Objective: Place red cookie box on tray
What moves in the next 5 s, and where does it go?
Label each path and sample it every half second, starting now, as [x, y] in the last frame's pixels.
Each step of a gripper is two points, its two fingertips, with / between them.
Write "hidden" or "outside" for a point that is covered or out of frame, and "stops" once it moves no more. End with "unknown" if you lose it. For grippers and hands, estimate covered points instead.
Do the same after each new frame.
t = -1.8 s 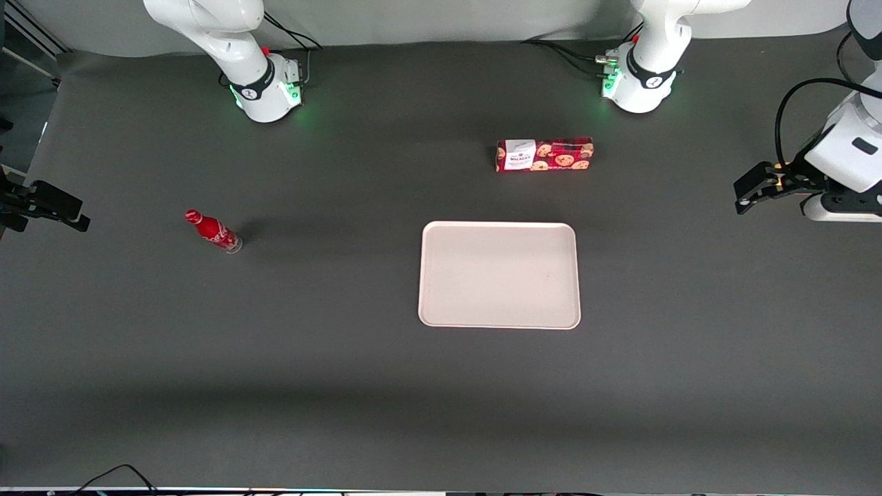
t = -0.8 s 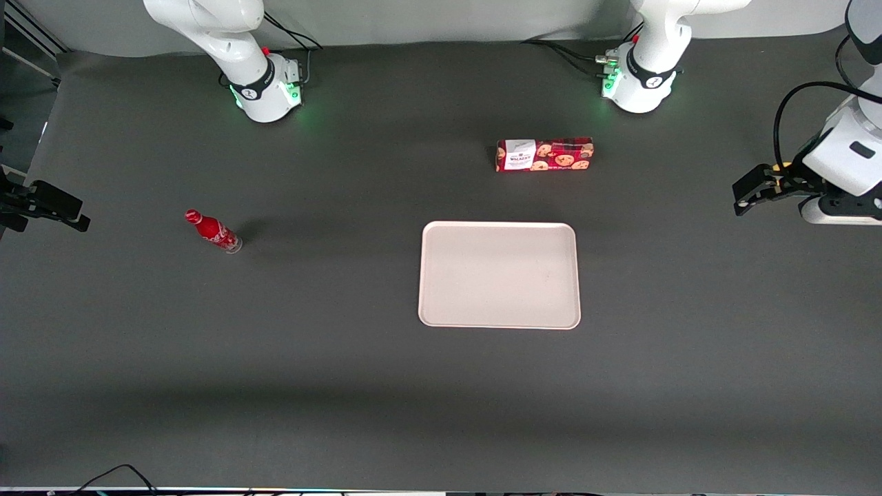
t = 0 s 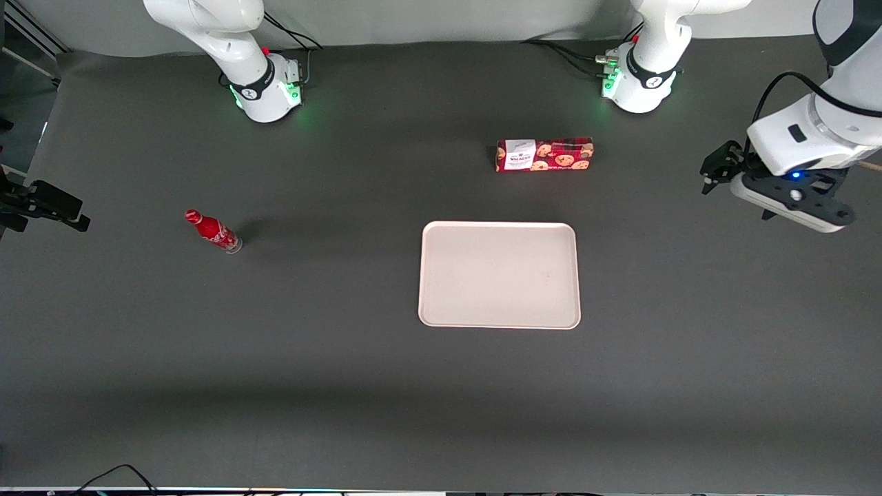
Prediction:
gripper: [707, 190]/[763, 213] [689, 185]/[716, 231] [627, 169]/[640, 212] [568, 121]/[572, 156] [558, 122]/[566, 153] [539, 118]/[548, 148] [530, 119]/[538, 149] [536, 125]/[544, 154] [535, 125]/[543, 154] [533, 126]/[540, 154] [534, 139]/[537, 148]

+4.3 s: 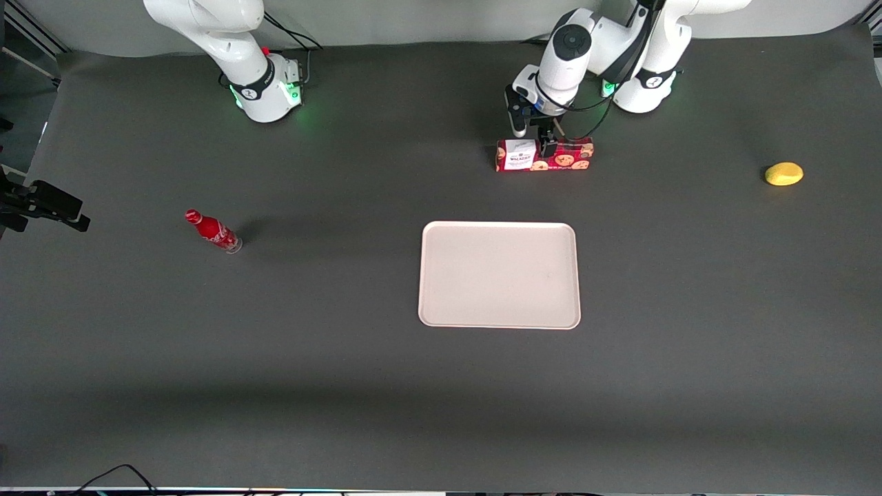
red cookie box: [544, 154] [543, 152] [542, 150] [549, 147] [570, 143] [591, 138] [597, 156] [584, 198] [572, 240] [553, 267] [550, 276]
gripper: [533, 125]/[541, 154] [533, 132]/[538, 151] [536, 144]/[536, 146] [535, 151]/[536, 153] [559, 154]/[560, 156] [582, 140]/[583, 142] [592, 150]/[594, 152] [594, 208]/[597, 208] [563, 245]/[566, 245] [549, 274]/[551, 274] [548, 279]/[550, 279]

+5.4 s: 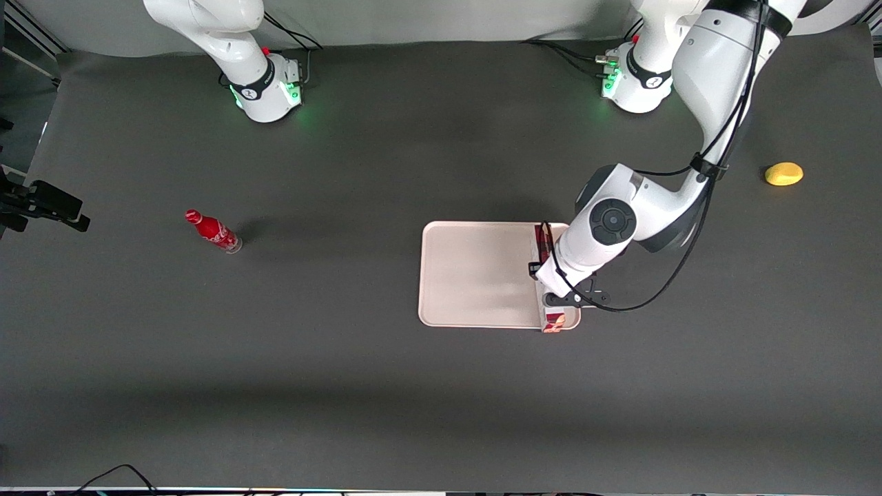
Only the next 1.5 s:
gripper: [544, 279]/[555, 279] [533, 279]/[571, 278] [561, 275]/[605, 276] [645, 227]/[699, 227]

